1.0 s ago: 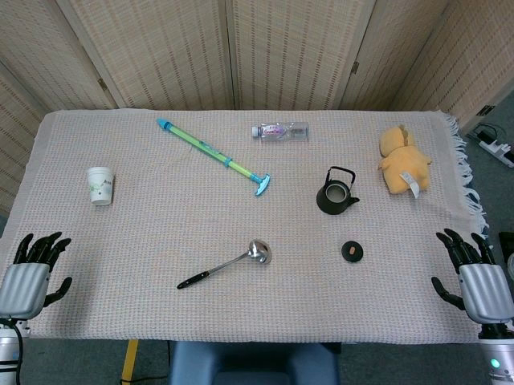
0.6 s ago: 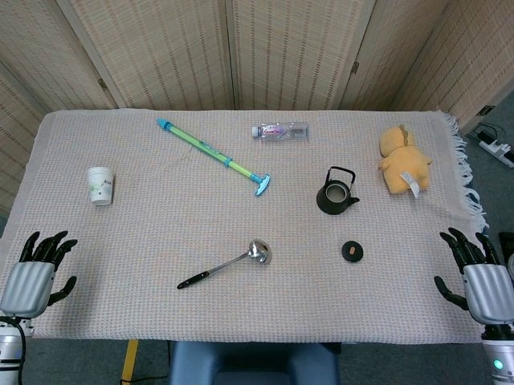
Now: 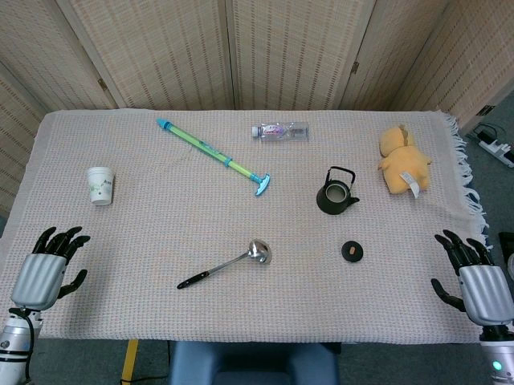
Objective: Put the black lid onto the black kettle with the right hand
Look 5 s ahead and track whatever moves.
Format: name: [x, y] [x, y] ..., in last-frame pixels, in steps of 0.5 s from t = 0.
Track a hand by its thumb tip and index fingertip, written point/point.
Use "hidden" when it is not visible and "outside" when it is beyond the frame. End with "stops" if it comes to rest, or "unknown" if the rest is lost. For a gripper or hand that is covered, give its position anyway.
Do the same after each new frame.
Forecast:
black kettle lid: [352, 251] [352, 251] [352, 251] [352, 251] [352, 251] [353, 252] [349, 249] [337, 214] [337, 195] stops
left robot hand: [85, 271]/[89, 237] [81, 274]/[84, 240] [68, 278]/[70, 244] [69, 277]/[70, 243] [69, 276]/[70, 242] [67, 277]/[68, 242] [66, 277]/[67, 243] stops
right robot hand: [433, 280]/[435, 235] [390, 277]/[377, 239] [361, 263]/[349, 238] [359, 261]/[349, 243] [356, 259]/[347, 243] [353, 257]/[346, 245] [351, 255]/[343, 241] [338, 222]/[329, 207] [340, 204]/[331, 188] [340, 198]/[332, 182] [342, 201]/[332, 182]

